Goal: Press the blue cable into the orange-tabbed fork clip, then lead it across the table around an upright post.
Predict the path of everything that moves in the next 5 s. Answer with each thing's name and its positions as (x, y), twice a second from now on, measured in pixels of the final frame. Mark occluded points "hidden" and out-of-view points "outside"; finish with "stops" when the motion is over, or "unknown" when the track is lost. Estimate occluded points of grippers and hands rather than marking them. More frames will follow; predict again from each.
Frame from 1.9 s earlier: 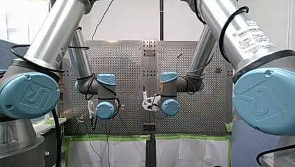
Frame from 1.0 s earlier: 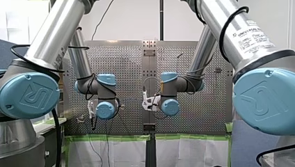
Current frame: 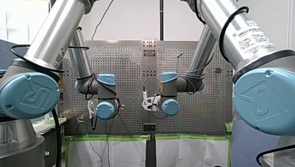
blue cable: (108, 129) (108, 129) (108, 130) (107, 131) (107, 132) (107, 132) (107, 133) (108, 127) (109, 120) (106, 124) (103, 128)
robot's left gripper: (116, 102) (116, 102) (116, 102) (116, 102) (116, 102) (118, 108) (117, 110) (119, 99) (115, 91) (111, 98) (108, 105)
robot's right gripper: (158, 98) (158, 98) (158, 98) (158, 101) (158, 107) (158, 107) (158, 107) (154, 91) (156, 77) (154, 86) (151, 94)

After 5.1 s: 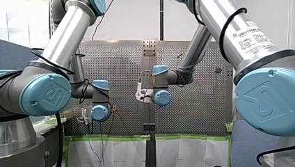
blue cable: (103, 129) (102, 131) (97, 133) (95, 135) (96, 136) (97, 138) (97, 138) (97, 137) (97, 136) stops
robot's left gripper: (107, 105) (106, 106) (96, 113) (95, 121) (99, 120) (98, 120) (99, 121) (99, 122) (99, 122) (100, 119) (102, 118)
robot's right gripper: (151, 94) (145, 96) (140, 102) (137, 109) (138, 122) (143, 136) (146, 143) (147, 133) (152, 130) (154, 125) (153, 119)

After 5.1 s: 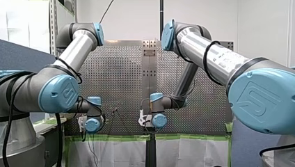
blue cable: (98, 134) (99, 133) (101, 133) (99, 131) (99, 131) (99, 131) (101, 131) (108, 132) stops
robot's left gripper: (102, 117) (105, 113) (106, 111) (105, 113) (104, 115) (102, 118) (104, 120) (106, 114) (107, 114) stops
robot's right gripper: (154, 119) (155, 119) (155, 114) (156, 108) stops

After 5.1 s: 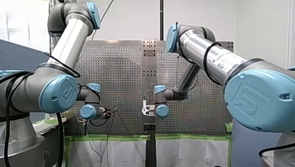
robot's left gripper: (109, 114) (109, 114) (112, 115) (120, 109) stops

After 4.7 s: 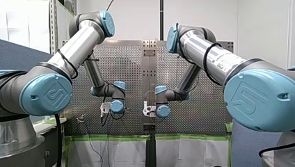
blue cable: (108, 131) (109, 131) (109, 129) (110, 123) (111, 117) (113, 113) (115, 109) (116, 107) (117, 105) (118, 104) (119, 104)
robot's left gripper: (121, 109) (121, 109) (124, 106) (127, 98) (127, 86) (127, 72) (129, 55) (133, 47) (137, 41) (150, 47) (157, 49)
robot's right gripper: (156, 110) (156, 110) (156, 107) (156, 95) (155, 82) (158, 67) (160, 54) (165, 38) (172, 38) (180, 39) (190, 40)

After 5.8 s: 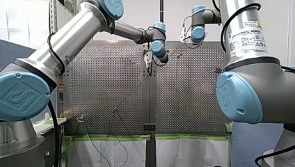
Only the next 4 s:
blue cable: (121, 103) (122, 103) (123, 101) (124, 101) (124, 102) (124, 102) (126, 102) (130, 100) (134, 97)
robot's left gripper: (165, 59) (167, 57) (170, 45) (169, 47) (169, 56) (168, 63) (168, 65) stops
robot's right gripper: (196, 40) (198, 42) (204, 51) (205, 55) (204, 57) (204, 65) (203, 79) (209, 88) (216, 94)

